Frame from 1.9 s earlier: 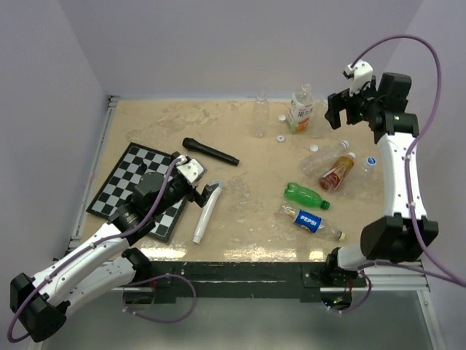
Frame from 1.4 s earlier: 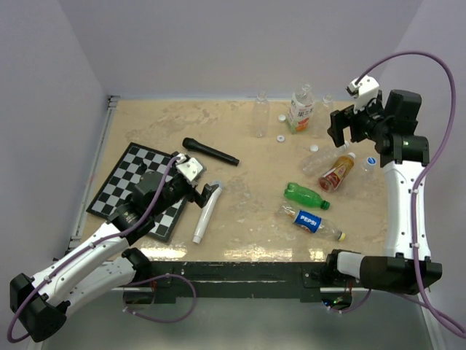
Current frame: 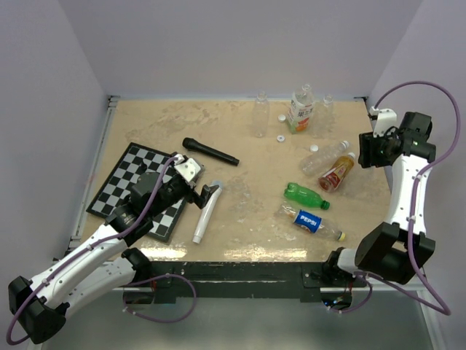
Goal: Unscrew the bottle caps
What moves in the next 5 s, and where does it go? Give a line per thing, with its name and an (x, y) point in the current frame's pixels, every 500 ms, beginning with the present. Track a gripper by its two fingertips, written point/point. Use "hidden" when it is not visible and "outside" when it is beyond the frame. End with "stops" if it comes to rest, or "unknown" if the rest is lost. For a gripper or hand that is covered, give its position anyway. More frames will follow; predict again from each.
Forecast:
clear plastic bottle: (358, 179) (358, 179) (372, 164) (338, 151) (293, 168) (267, 190) (258, 197) (253, 199) (250, 198) (247, 196) (246, 196)
blue and white bottle cap: hidden hidden hidden (333, 141) (315, 153) (290, 169) (280, 175) (275, 179) (272, 180) (269, 181) (270, 184)
amber bottle with red label: (336, 173) (337, 173) (341, 176) (347, 180) stops
robot's left gripper: (198, 163)/(218, 185) (198, 163)/(218, 185) (200, 164)/(219, 186) (203, 164)/(221, 187) (208, 167)/(224, 192) (223, 173)/(234, 199) (243, 181)/(250, 206) (250, 193)/(254, 216) (254, 203)/(256, 215) (245, 199)/(247, 211) (241, 197)/(243, 209)
robot's right gripper: (361, 161)/(377, 158) (365, 163)/(373, 161) (382, 146)/(392, 142) (348, 140)/(355, 133) (308, 158)/(312, 151) (284, 173)/(285, 167) (276, 177)/(276, 171) (272, 184)/(271, 178) (271, 184)/(269, 177) (268, 184)/(266, 177) (266, 187)/(265, 179)

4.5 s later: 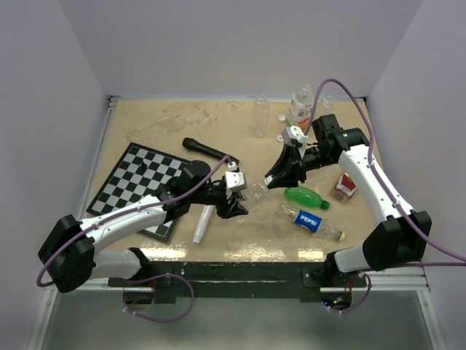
robot's left gripper: (246, 200)/(248, 211) (241, 197)/(243, 209) (241, 196)/(243, 209) (242, 194)/(244, 208) (236, 196)/(239, 208) stops
robot's right gripper: (269, 184)/(267, 177) (266, 187)/(265, 179) (270, 191)/(267, 182) (271, 190)/(268, 181) (276, 192)/(273, 169) (267, 193)/(271, 174) (264, 185)/(266, 179) (270, 191)/(267, 182) (273, 194)/(268, 182) (274, 197)/(272, 167) (267, 192)/(272, 170)

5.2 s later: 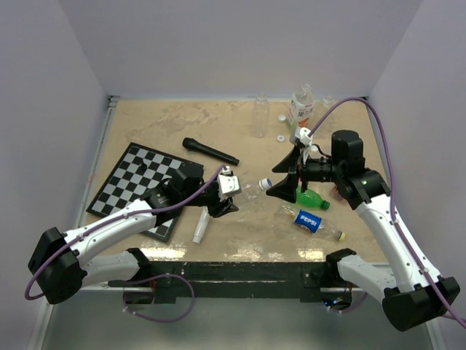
robot's right gripper: (267, 191)/(273, 169) (267, 189)/(274, 169) (265, 186)/(274, 169) (263, 186)/(271, 174) (266, 184)/(267, 182) (269, 184)/(269, 178) (272, 185)/(270, 179) (272, 186)/(270, 180) (273, 186)/(270, 179) (276, 193)/(271, 170) (283, 195)/(279, 168)

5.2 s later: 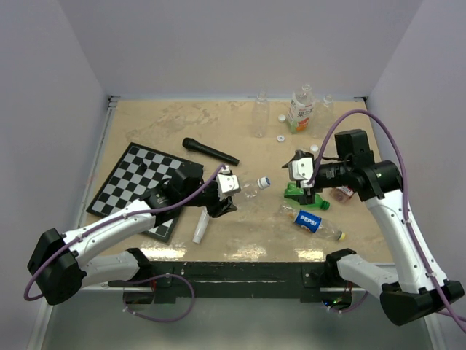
robot's right gripper: (285, 195)/(283, 167) (290, 197)/(290, 169) (289, 198)/(292, 171) (290, 194)/(294, 167) (284, 192)/(286, 167) (281, 193)/(282, 170) (280, 193)/(282, 170) (281, 191)/(283, 169) (279, 190)/(281, 169) (276, 185)/(277, 168) (265, 184)/(266, 171)

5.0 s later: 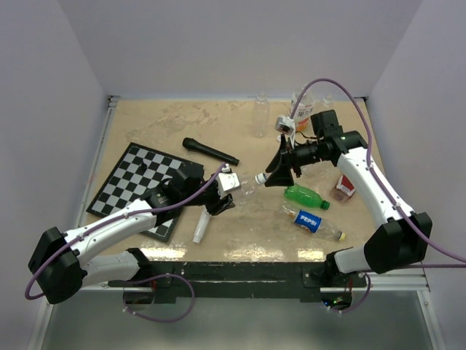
clear plastic bottle: (240, 191) (240, 192) (241, 192) (241, 191) (240, 191) (240, 191) (240, 191) (242, 192) (247, 189) (263, 170) (280, 147)
blue and white bottle cap: (261, 179) (262, 180) (265, 180) (273, 179) (274, 183) (272, 184) (274, 180) (272, 190) (272, 202) (278, 218) (286, 234)
robot's left gripper: (231, 192)/(235, 205) (231, 192)/(235, 205) (233, 193)/(236, 205) (231, 193)/(235, 205) (231, 193)/(235, 205) (231, 193)/(235, 206) (231, 193)/(235, 206) (234, 193)/(237, 206) (242, 193)/(245, 205) (247, 194)/(250, 205) (216, 163)/(234, 185)
robot's right gripper: (265, 184)/(266, 171) (261, 181)/(262, 176) (267, 184)/(265, 176) (277, 183)/(274, 175) (276, 186)/(272, 177) (280, 190)/(274, 165) (280, 193)/(279, 167) (270, 196)/(267, 172) (260, 198)/(256, 175) (253, 189)/(251, 180) (279, 157)/(284, 147)

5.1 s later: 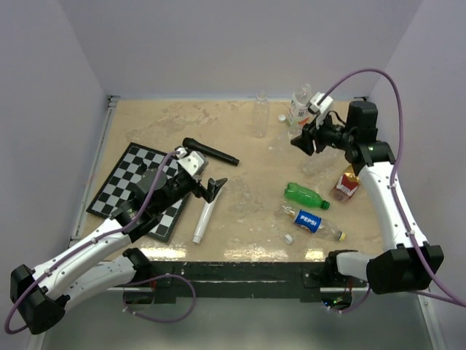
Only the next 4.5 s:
clear plastic bottle: (285, 140) (300, 142) (305, 139) stops
blue and white bottle cap: (288, 238) (307, 254) (318, 253) stops
robot's left gripper: (206, 157)/(227, 178) (204, 162)/(224, 183) (204, 162)/(224, 183) (204, 163)/(224, 184) (204, 162)/(224, 183) (199, 160)/(220, 180) (197, 159)/(219, 179) (200, 161)/(220, 181) (242, 198)/(250, 213) (294, 230)/(302, 234)
robot's right gripper: (292, 141)/(300, 131) (303, 135)/(313, 128) (300, 132)/(313, 124) (298, 131)/(316, 120) (309, 119)/(329, 104) (303, 182)/(306, 158) (297, 223)/(292, 207) (307, 228)/(304, 221) (297, 156)/(302, 149) (307, 147)/(316, 143)

